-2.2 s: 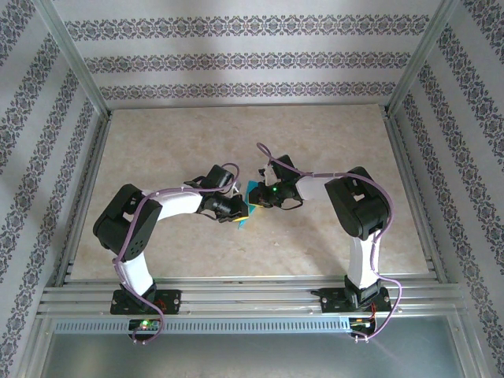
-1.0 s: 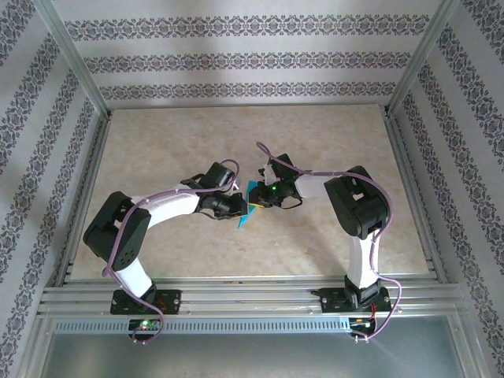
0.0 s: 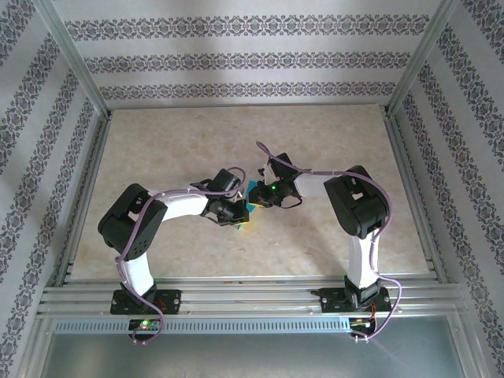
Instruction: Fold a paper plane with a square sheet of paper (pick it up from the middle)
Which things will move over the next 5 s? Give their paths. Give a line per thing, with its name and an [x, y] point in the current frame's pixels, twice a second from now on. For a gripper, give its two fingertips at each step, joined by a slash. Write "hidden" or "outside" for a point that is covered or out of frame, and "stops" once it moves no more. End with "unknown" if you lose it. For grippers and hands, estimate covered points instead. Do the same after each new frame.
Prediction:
robot's right gripper: [250, 203]/[252, 204] [250, 203]/[253, 204] [249, 203]/[252, 204] [249, 203]/[252, 204] [249, 201]/[252, 202] [254, 190]/[255, 190] [255, 201]/[255, 201] [274, 186]/[275, 186] [276, 176]/[277, 176] [252, 205]/[252, 205] [273, 191]/[273, 192]

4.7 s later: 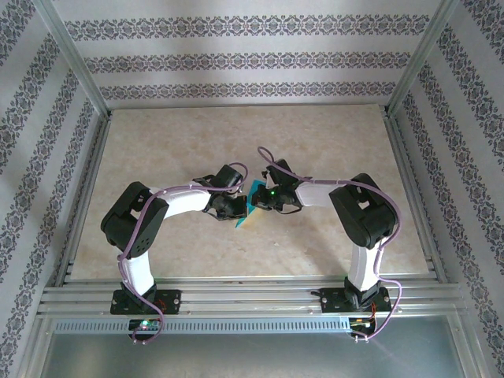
blue folded paper plane: [256, 199] [257, 199] [256, 199] [254, 200] [253, 200] [251, 199] [233, 193] [227, 204] [232, 204] [235, 206] [236, 206]
robot's left gripper: [244, 217]/[244, 217] [244, 217]/[245, 217] [240, 196]/[250, 194] [190, 194]/[212, 187] [184, 197]/[209, 191] [184, 197]/[209, 191] [181, 195]/[204, 186] [204, 200]/[220, 191] [223, 204]/[239, 197] [223, 208]/[239, 199] [226, 212]/[243, 207]
robot's right gripper: [253, 203]/[254, 203] [293, 178]/[293, 178] [281, 178]/[291, 182] [253, 197]/[269, 203] [258, 200]/[270, 206] [266, 203]/[266, 203] [231, 187]/[231, 187] [237, 200]/[237, 200] [242, 202]/[242, 202] [247, 205]/[247, 205] [248, 205]/[248, 205]

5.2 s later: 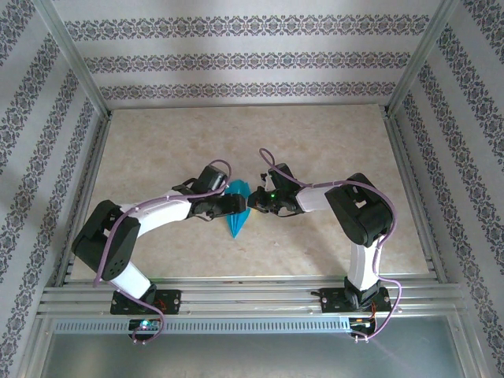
blue folded paper plane: [237, 206] [237, 206] [237, 206] [235, 206] [234, 206] [233, 206] [234, 194] [236, 175] [239, 155] stops
robot's left gripper: [228, 211]/[243, 208] [231, 216]/[244, 217] [232, 215]/[239, 216] [231, 214]/[233, 215] [229, 213]/[232, 213] [227, 215]/[233, 216] [227, 214]/[231, 215] [233, 181]/[233, 181] [238, 163]/[239, 163] [235, 167]/[240, 167] [233, 166]/[239, 166]
robot's right gripper: [248, 205]/[248, 205] [248, 205]/[248, 205] [247, 204]/[249, 205] [256, 194]/[264, 199] [271, 189]/[283, 195] [272, 190]/[284, 196] [272, 190]/[284, 196] [282, 182]/[294, 188] [284, 180]/[299, 188] stops

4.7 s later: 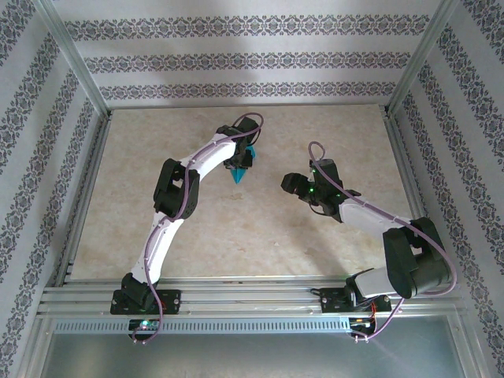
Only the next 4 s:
robot's left gripper: [235, 167]/[240, 167] [233, 166]/[239, 166] [232, 165]/[240, 165] [228, 155]/[242, 155] [166, 146]/[195, 139] [114, 198]/[142, 184] [127, 190]/[155, 181] [145, 178]/[173, 177] [146, 177]/[173, 176]
robot's right gripper: [285, 182]/[299, 190] [284, 183]/[298, 190] [284, 183]/[298, 191] [283, 183]/[299, 191] [314, 159]/[338, 168] [348, 175]/[375, 187] [335, 178]/[363, 182] [329, 173]/[356, 174] [327, 169]/[354, 170]

